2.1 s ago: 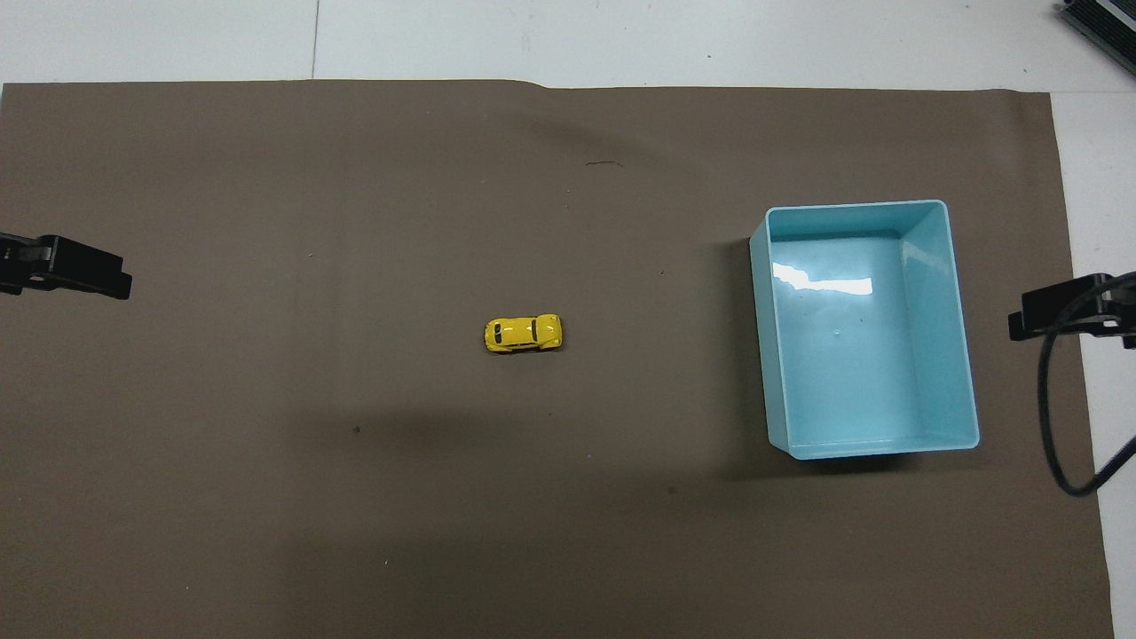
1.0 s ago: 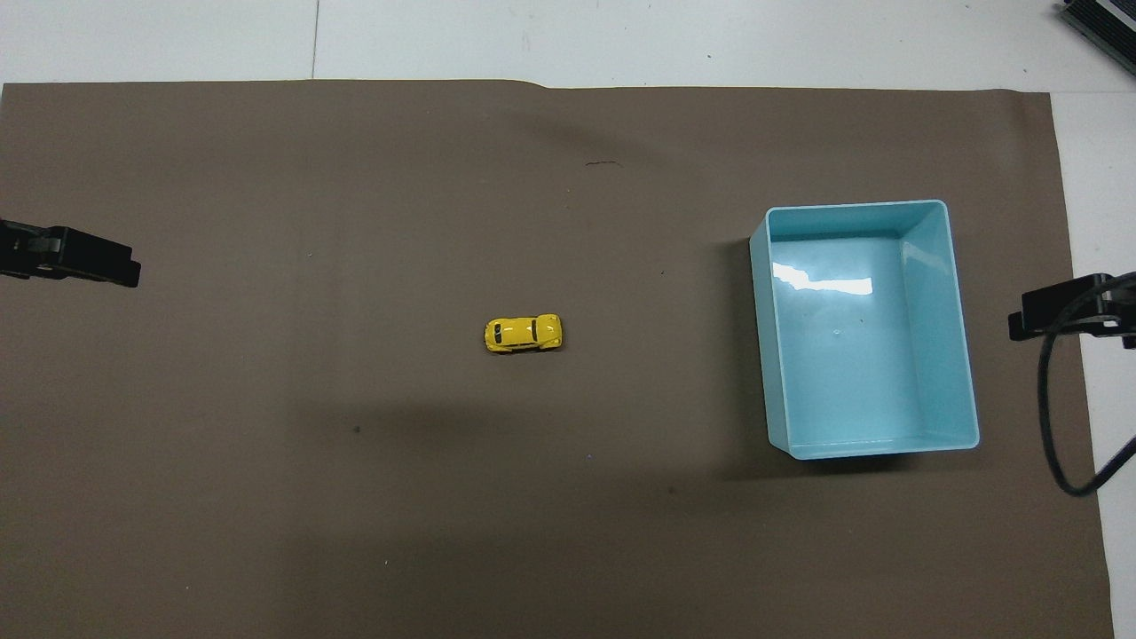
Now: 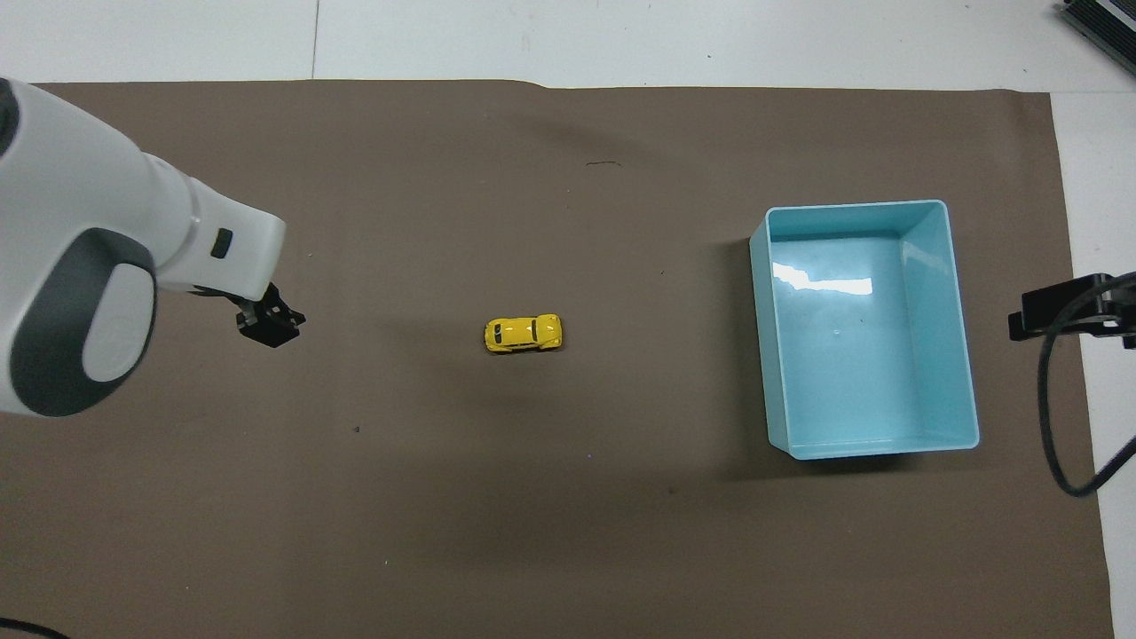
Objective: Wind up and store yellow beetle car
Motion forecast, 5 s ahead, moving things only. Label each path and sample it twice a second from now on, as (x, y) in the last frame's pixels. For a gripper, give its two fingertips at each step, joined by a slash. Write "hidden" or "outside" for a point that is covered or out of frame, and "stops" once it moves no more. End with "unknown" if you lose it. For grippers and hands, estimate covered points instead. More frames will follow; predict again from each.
yellow toy beetle car: (524, 334) (524, 334) (524, 334) (524, 334) (524, 334) (524, 334) hidden hidden (455, 334) (437, 335) (489, 333)
robot's left gripper: (288, 317)/(252, 246) (395, 349)/(376, 281) (457, 361)/(437, 294) (500, 366)/(480, 302) (523, 362)/(504, 302) (531, 358)/(517, 317) (525, 351)/(516, 323) (491, 349)/(483, 321) (452, 350)/(446, 321) (415, 350)/(410, 321) (408, 358)/(396, 294)

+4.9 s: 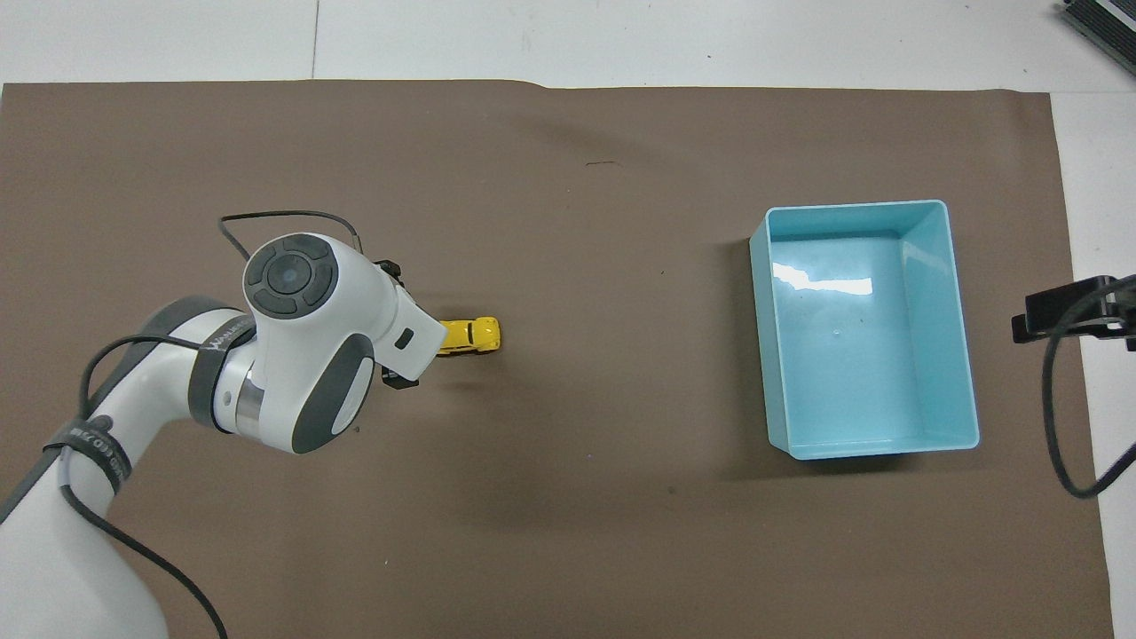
yellow toy beetle car: (463, 335) (633, 320) (711, 311) stops
robot's left gripper: (410, 361)/(399, 297) (370, 321)/(328, 265) (320, 273)/(243, 251) (172, 255)/(78, 249) (123, 301)/(26, 295) (89, 311)/outside stops
robot's right gripper: (1129, 337)/(1023, 330) (1131, 337)/(1024, 330) (1123, 336)/(1017, 331) (1109, 326)/(1008, 342) (1073, 318)/(984, 360) (1045, 312)/(981, 385) (1000, 300)/(960, 391) (927, 296)/(909, 392) (856, 291)/(849, 380) (805, 291)/(800, 371) (776, 291)/(771, 367)

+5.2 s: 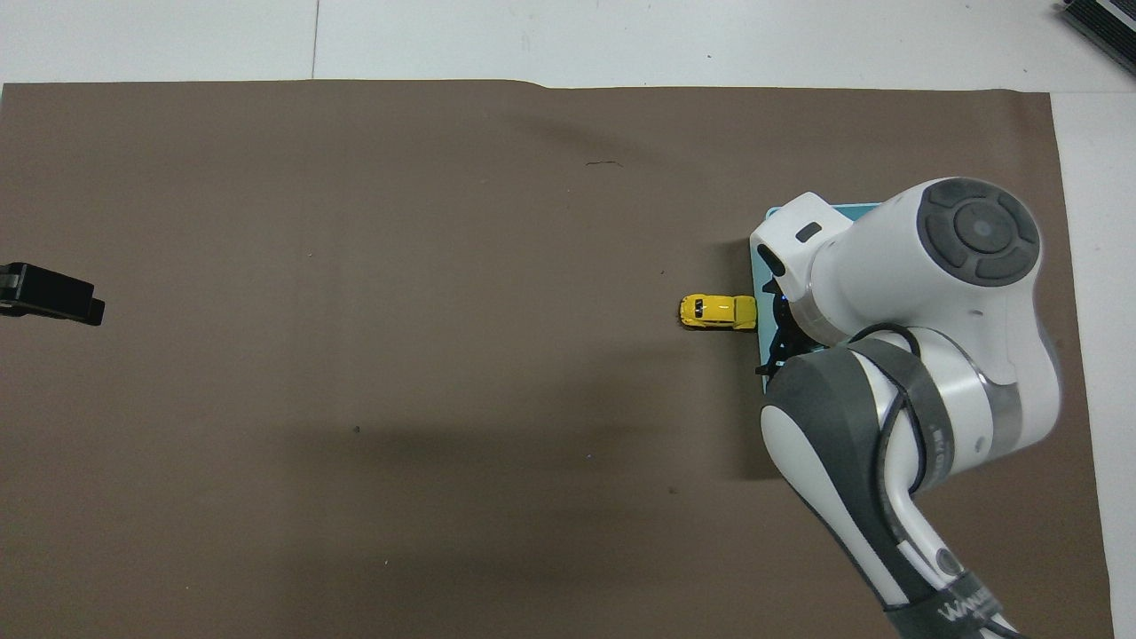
yellow toy beetle car: (719, 312) (719, 312) (719, 312) (719, 312) (719, 312) (718, 314) (711, 314) (702, 308) (710, 304) (743, 307) (795, 312)
robot's right gripper: (772, 293)/(767, 367) (755, 293)/(749, 363) (744, 289)/(739, 356) (736, 287)/(731, 351) (727, 289)/(722, 350) (718, 298)/(716, 331) (717, 299)/(715, 326) (697, 289)/(696, 317) (710, 287)/(709, 317) (746, 291)/(744, 323) (805, 292)/(804, 323)

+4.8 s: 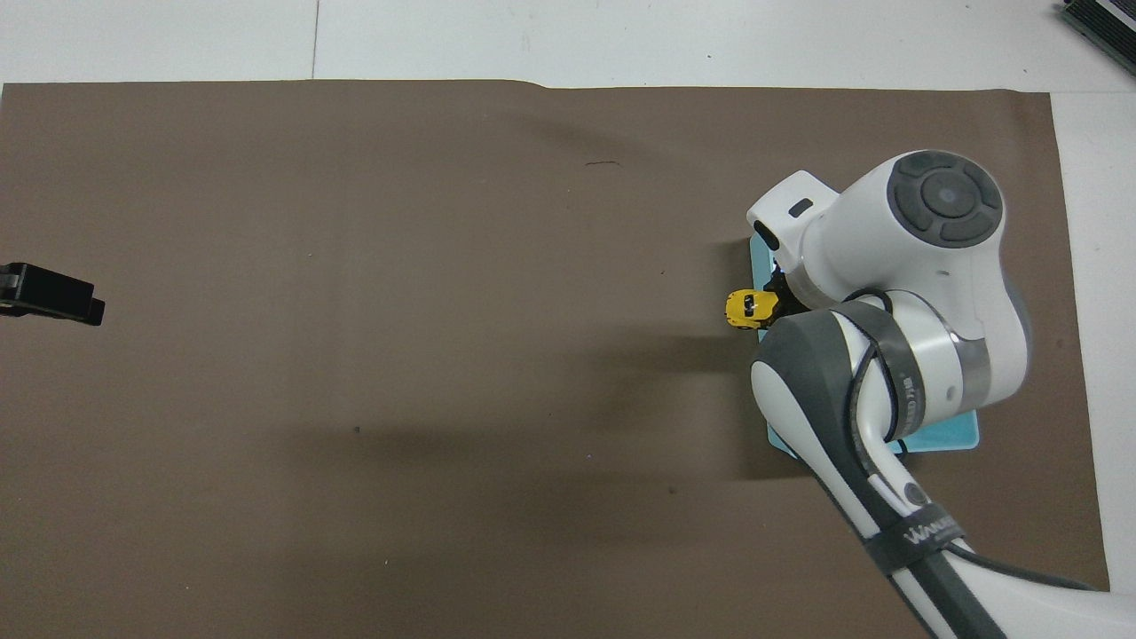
yellow toy beetle car: (767, 309) (834, 317) (851, 335) (849, 341) (842, 347) stops
robot's right gripper: (774, 291)/(772, 322) (836, 297)/(838, 328) (850, 319)/(852, 348) (852, 324)/(854, 352) (844, 331)/(844, 359) (845, 317)/(847, 370) (862, 296)/(854, 361) (901, 286)/(879, 354) (972, 306)/(920, 369) (1003, 314)/(928, 357) (1019, 315)/(936, 347)

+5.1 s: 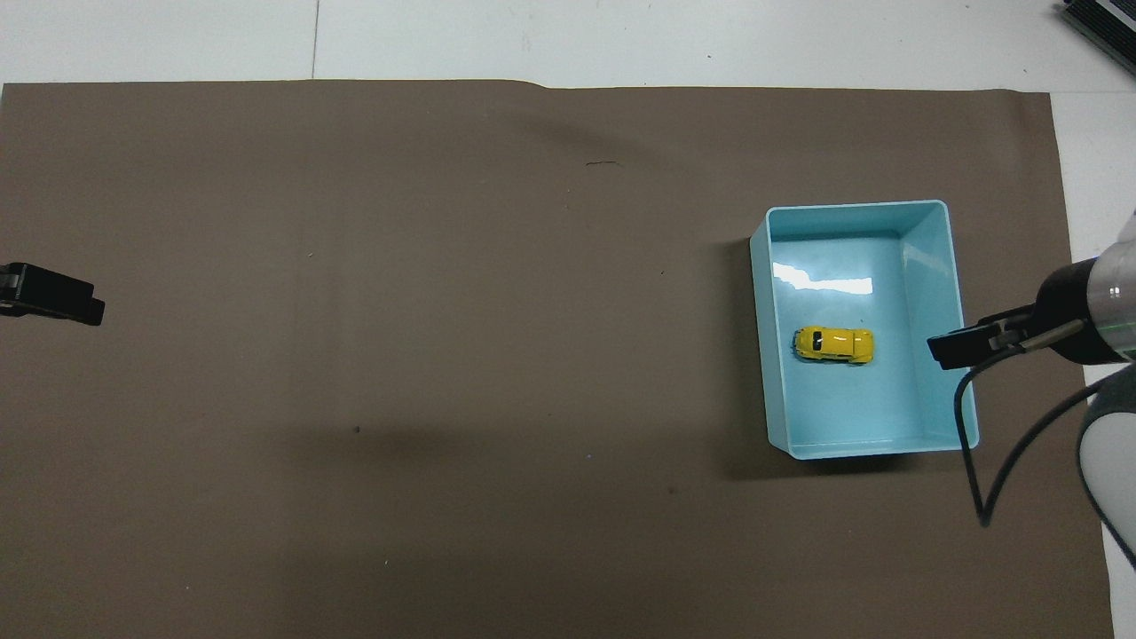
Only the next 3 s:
robot's right gripper: (1024, 318)/(939, 347) (1047, 323)/(956, 344) (1049, 328)/(958, 348) (1055, 331)/(965, 345) (1058, 331)/(967, 344) (1087, 353)/(992, 367) (1099, 356)/(1004, 369)

